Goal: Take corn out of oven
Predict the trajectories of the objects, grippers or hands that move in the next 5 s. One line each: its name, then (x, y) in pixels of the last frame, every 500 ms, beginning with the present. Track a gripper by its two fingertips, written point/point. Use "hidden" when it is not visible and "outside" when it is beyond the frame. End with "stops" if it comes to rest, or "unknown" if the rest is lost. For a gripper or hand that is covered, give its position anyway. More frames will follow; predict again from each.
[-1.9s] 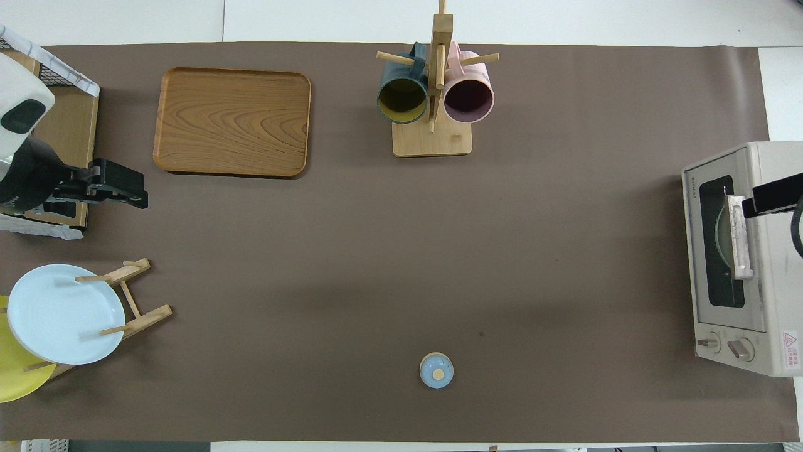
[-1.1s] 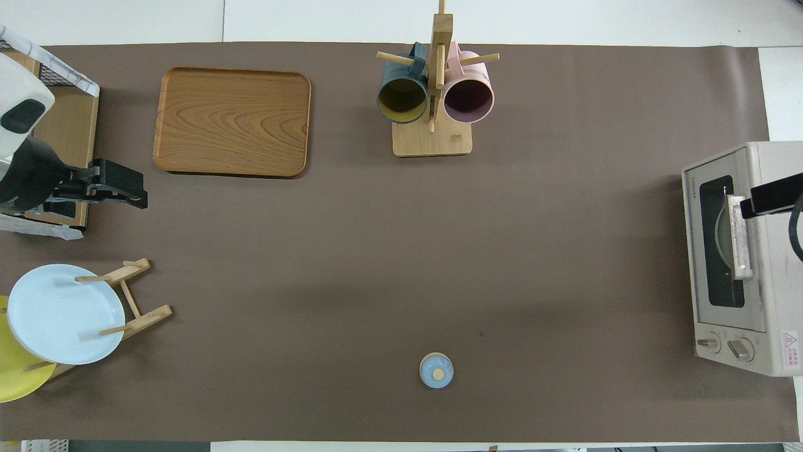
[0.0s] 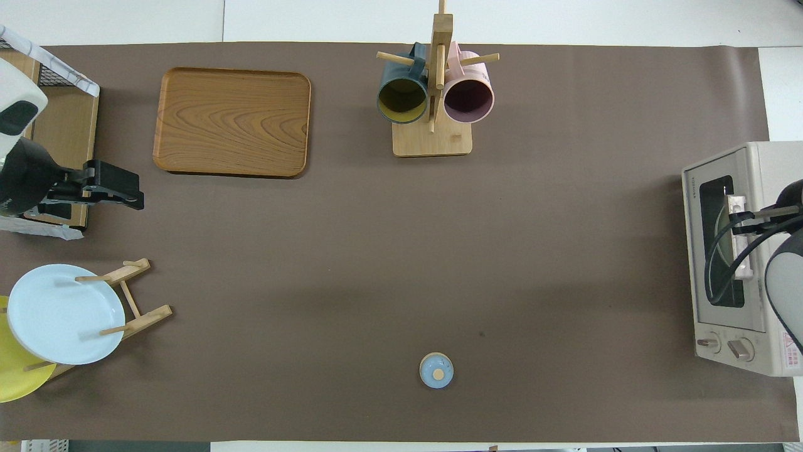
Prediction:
toaster oven door: (724, 239) (724, 239) (724, 239) (723, 239) (705, 239) (677, 241) (662, 244) (654, 246) stops
pale green plate: (764, 236) (764, 236) (764, 236) (764, 236) (752, 236) hidden hidden hidden (716, 237) stops
yellow corn cob: hidden hidden hidden hidden (749, 240) hidden hidden hidden (715, 242) hidden (715, 242)
robot's left gripper: (133, 198)/(64, 208) (134, 198)/(65, 208) (125, 195)/(56, 207) (123, 188)/(54, 200) stops
robot's right gripper: (750, 231)/(749, 231) (754, 246)/(753, 246) (751, 247)/(750, 247) (748, 245)/(748, 245) (714, 239)/(713, 239) (654, 236)/(654, 236) (626, 235)/(626, 235) (606, 238)/(606, 238) (578, 236)/(578, 236) (629, 228)/(629, 228) (706, 235)/(681, 234)

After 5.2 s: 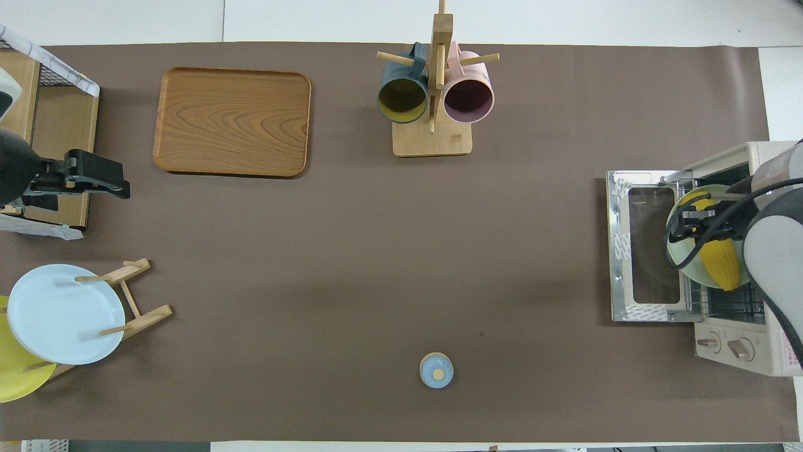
pale green plate: (716, 237) (716, 237) (715, 237) (714, 236) (713, 237) (665, 241) (557, 245) (505, 254) (454, 263) (422, 270) (422, 271)
yellow corn cob: (715, 242) (714, 242) (711, 241) (709, 241) (710, 240) hidden (583, 240) hidden hidden hidden (422, 270)
robot's left gripper: (119, 187)/(50, 200) (119, 187)/(51, 199) (120, 187)/(51, 199) (119, 187)/(50, 200) (116, 187)/(47, 200) (119, 187)/(51, 200) (119, 187)/(50, 200) (122, 190)/(54, 203) (124, 192)/(56, 205) (133, 197)/(65, 209) (248, 207)/(186, 223)
robot's right gripper: (691, 238)/(670, 237) (680, 245)/(663, 246) (675, 244)/(659, 246) (671, 246)/(657, 249) (666, 247)/(664, 248) (580, 251)/(579, 251) (455, 264)/(454, 265) (392, 274)/(391, 274) (389, 276)/(374, 278) (468, 250)/(445, 253) (545, 244)/(544, 244)

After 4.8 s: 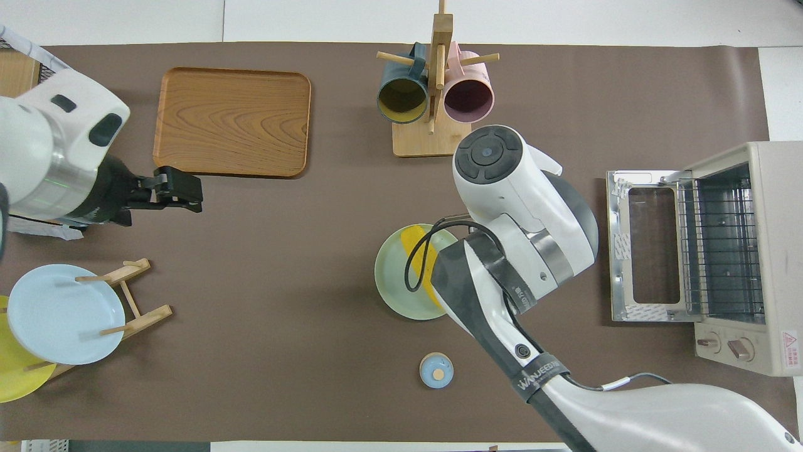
toaster oven door: (651, 246) (651, 246) (651, 246) (653, 245) (702, 240) (724, 239) stops
yellow corn cob: (422, 270) (422, 270) (424, 270) (425, 269) (425, 269) (430, 267) (430, 267) (434, 262) (370, 221) (306, 180) (245, 141)
robot's left gripper: (192, 200)/(126, 214) (314, 220)/(257, 239) (402, 227)/(358, 255) (425, 226)/(393, 260) (423, 217)/(396, 253) (435, 229)/(407, 262) (429, 236)/(405, 263) (424, 236)/(407, 254) (364, 195)/(342, 211) (275, 150)/(249, 159) (254, 114)/(229, 121)
robot's right gripper: (517, 240)/(515, 240) (572, 249)/(572, 249) (601, 246)/(601, 246) (606, 246)/(606, 246) (666, 240)/(666, 240) (740, 236)/(740, 236) (743, 239)/(742, 239) (745, 228)/(718, 234) (788, 211)/(719, 224) (783, 207)/(712, 221) (787, 198)/(715, 211)

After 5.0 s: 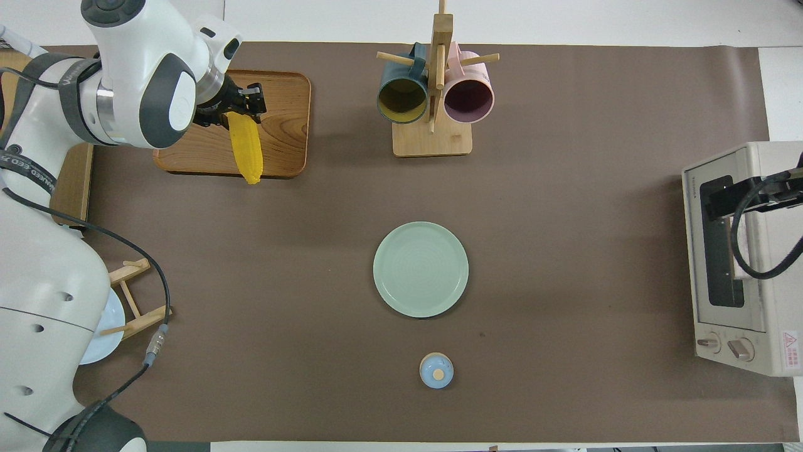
yellow corn cob: (245, 141) (251, 143) (256, 142) (257, 129) (257, 125) (256, 120) stops
robot's left gripper: (255, 115)/(230, 122) (258, 127)/(235, 133) (266, 118)/(244, 124) (266, 105)/(243, 111) (260, 97)/(236, 103) (265, 89)/(222, 100) (245, 85)/(199, 98) (161, 128)/(103, 139) (110, 199)/(42, 209) (110, 247)/(39, 256) (123, 227)/(55, 238)
robot's right gripper: (786, 199)/(715, 211) (797, 203)/(723, 212) outside/(736, 212) outside/(735, 211) outside/(758, 202) stops

